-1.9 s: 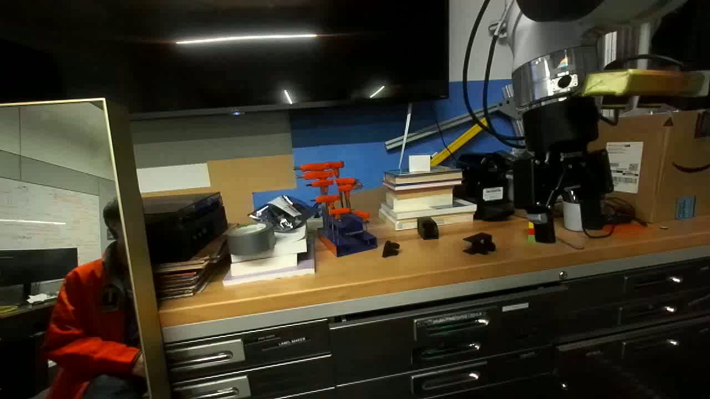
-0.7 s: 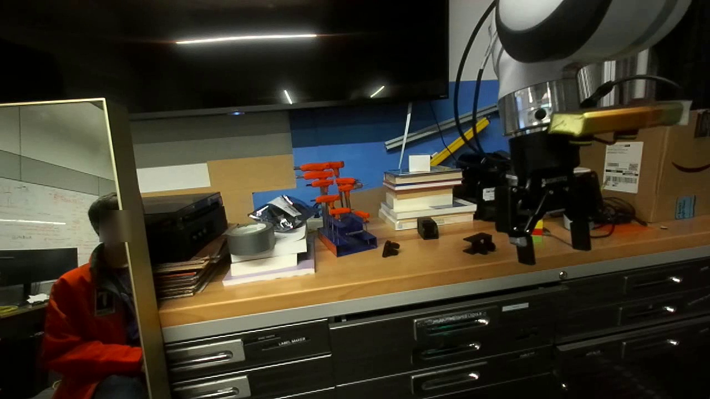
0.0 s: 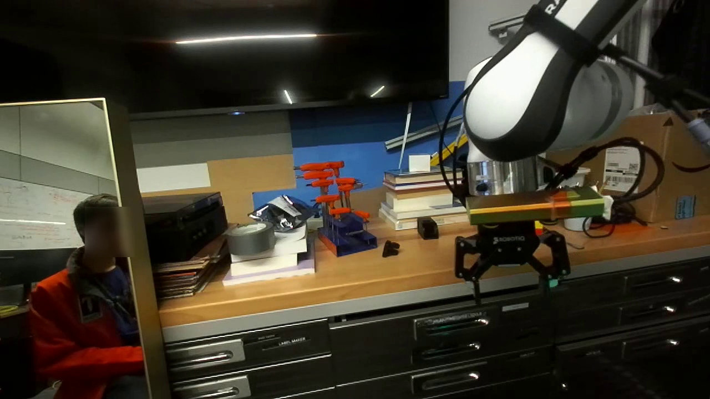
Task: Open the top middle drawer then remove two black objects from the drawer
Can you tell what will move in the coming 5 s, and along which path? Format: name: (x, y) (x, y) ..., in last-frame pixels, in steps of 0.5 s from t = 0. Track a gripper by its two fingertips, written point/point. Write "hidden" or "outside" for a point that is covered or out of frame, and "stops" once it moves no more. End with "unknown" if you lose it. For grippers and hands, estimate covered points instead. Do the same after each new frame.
gripper: (542, 300)/(481, 301) (526, 327)/(467, 311) (495, 329)/(454, 299) (474, 315)/(446, 280) (484, 343)/(455, 306) (472, 333)/(447, 297) (471, 339)/(448, 304) (468, 341)/(446, 305) (460, 336)/(440, 301) (459, 344)/(440, 308) (463, 352)/(442, 317)

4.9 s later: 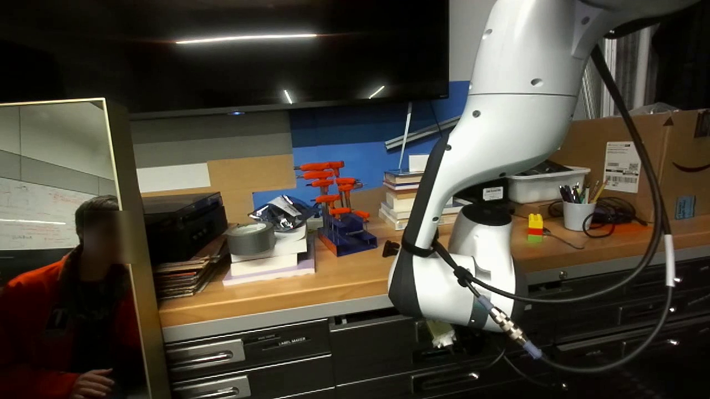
dark metal drawer: (447, 337) (457, 343) (469, 347) (482, 351) (493, 353) (500, 354) stops
black block with two prongs: hidden (432, 319) (444, 331) (457, 345) (474, 369) (484, 384) stops
gripper: (461, 349)/(441, 314) (504, 374)/(475, 341) (539, 380)/(502, 352) (564, 381)/(521, 358) outside/(549, 379) (552, 357)/(501, 339) (517, 340)/(464, 326) (503, 362)/(447, 353) (498, 390)/(442, 387) (521, 375)/(469, 372) (516, 375)/(464, 372)

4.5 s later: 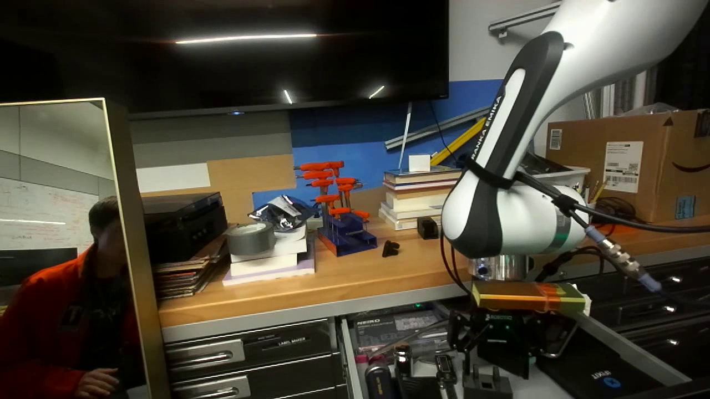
black block with two prongs: (487, 388) (487, 388) (487, 388) (487, 388) (489, 388) (473, 355) (458, 320) (444, 286) (430, 252) (427, 246) (427, 246)
gripper: (521, 375)/(469, 373) (517, 375)/(464, 372) (518, 378)/(464, 372) (514, 382)/(470, 377) (502, 383)/(477, 380) (485, 352)/(461, 350) (461, 287)/(439, 287) (438, 231)/(419, 232) (436, 238)/(419, 240) (438, 239)/(422, 241) (445, 236)/(414, 239)

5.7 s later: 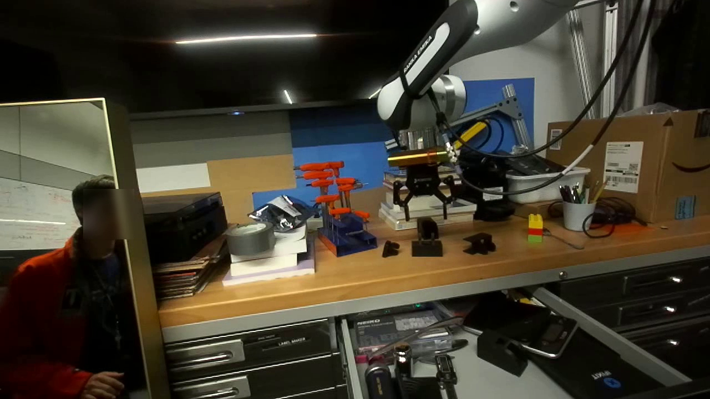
gripper: (446, 218)/(411, 220) (464, 218)/(424, 221) (488, 257)/(442, 259) (498, 307)/(452, 300) (498, 333)/(457, 317) (514, 337)/(475, 319) (514, 344)/(474, 325) (515, 350)/(475, 331) (515, 353)/(474, 334) (511, 352)/(470, 333) (509, 350)/(468, 333)

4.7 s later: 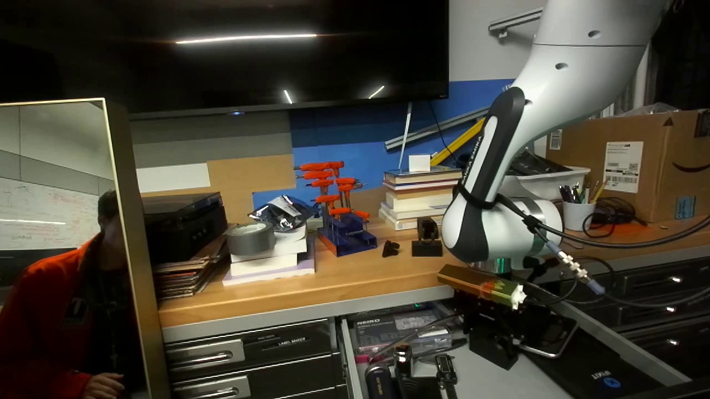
black wedge-shaped block: (493, 347) (488, 342) (484, 338) (482, 317) (480, 285) (457, 268) (419, 261) (407, 256) (413, 253) (421, 250) (421, 252)
gripper: (510, 351)/(468, 333) (507, 350)/(466, 333) (495, 347)/(472, 337) (489, 337)/(473, 330) (496, 302)/(478, 298) (459, 256)/(441, 255) (420, 260)/(405, 261) (409, 264)/(395, 266) (422, 256)/(409, 260) (431, 252)/(418, 256) (430, 253)/(418, 257)

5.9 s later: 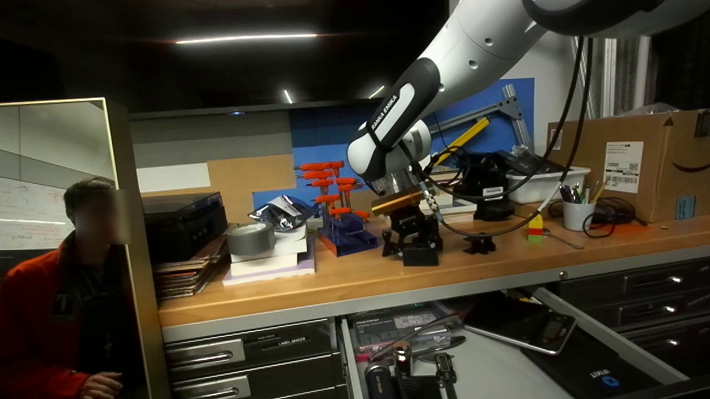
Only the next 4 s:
gripper: (433, 257)/(415, 263) (442, 256)/(408, 266) (436, 259)/(401, 266) (436, 255)/(401, 263) (439, 248)/(405, 259) (432, 239)/(399, 247) (429, 229)/(395, 236) (446, 214)/(410, 222) (473, 205)/(431, 214)

